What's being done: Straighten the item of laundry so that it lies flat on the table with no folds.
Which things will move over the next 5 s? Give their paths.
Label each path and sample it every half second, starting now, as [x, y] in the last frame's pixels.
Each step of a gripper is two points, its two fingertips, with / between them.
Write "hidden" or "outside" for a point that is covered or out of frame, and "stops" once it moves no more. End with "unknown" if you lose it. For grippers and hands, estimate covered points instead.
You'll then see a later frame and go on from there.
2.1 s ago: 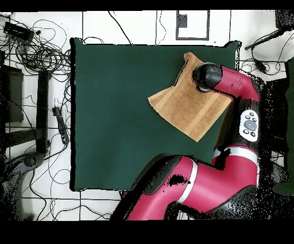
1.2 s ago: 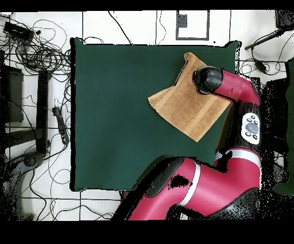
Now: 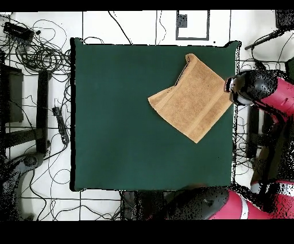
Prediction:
gripper: [231, 87]/[241, 89] [233, 87]/[244, 89] [240, 97]/[249, 100] [248, 103]/[258, 105] [252, 101]/[261, 103] [243, 102]/[252, 104] [231, 102]/[240, 103] [230, 101]/[239, 103] [230, 101]/[239, 103] [225, 101]/[234, 103] [228, 97]/[238, 98]

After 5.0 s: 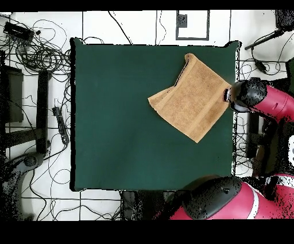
gripper: [228, 97]/[238, 98] [226, 95]/[235, 96] [222, 93]/[231, 93] [216, 89]/[225, 90] [206, 87]/[215, 87] [202, 89]/[211, 88] [204, 91]/[213, 91] [203, 91]/[212, 91] [206, 91]/[215, 92] [214, 95]/[223, 96] [217, 95]/[227, 96]

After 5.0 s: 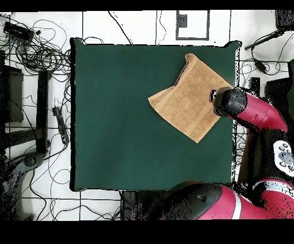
gripper: [217, 95]/[226, 96] [217, 94]/[227, 96] [218, 99]/[227, 101] [212, 106]/[221, 107] [209, 108]/[218, 109] [208, 108]/[217, 109] [205, 109]/[214, 111] [206, 109]/[215, 110] [205, 109]/[215, 110] [199, 110]/[208, 111] [189, 109]/[199, 109]

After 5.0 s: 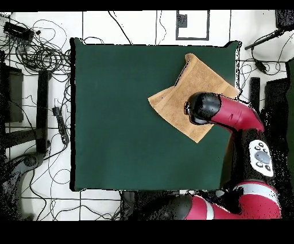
gripper: [191, 109]/[200, 110] [186, 108]/[195, 108] [186, 108]/[196, 108] [187, 113]/[196, 113] [187, 111]/[196, 111] [188, 105]/[197, 106] [185, 105]/[194, 105] stops

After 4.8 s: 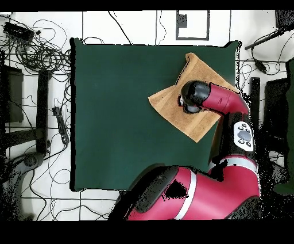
tan towel: [195, 98] [195, 98] [195, 98] [195, 98] [195, 98] [195, 98] [195, 98] [194, 98] [193, 98] [189, 100] [183, 105]
gripper: [184, 104]/[192, 104] [184, 104]/[192, 104] [184, 104]/[192, 104] [184, 104]/[192, 104] [183, 104]/[192, 104] [183, 104]/[192, 105] [183, 104]/[191, 106] [180, 105]/[189, 107] [180, 105]/[189, 107] [177, 108]/[185, 110] [169, 115]/[177, 117]

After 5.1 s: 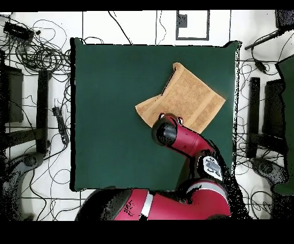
gripper: [169, 116]/[177, 118] [170, 124]/[178, 126] [166, 132]/[174, 135] [164, 138]/[172, 140] [161, 147]/[170, 149] [169, 141]/[177, 143] [185, 125]/[193, 126] [189, 119]/[197, 121] stops

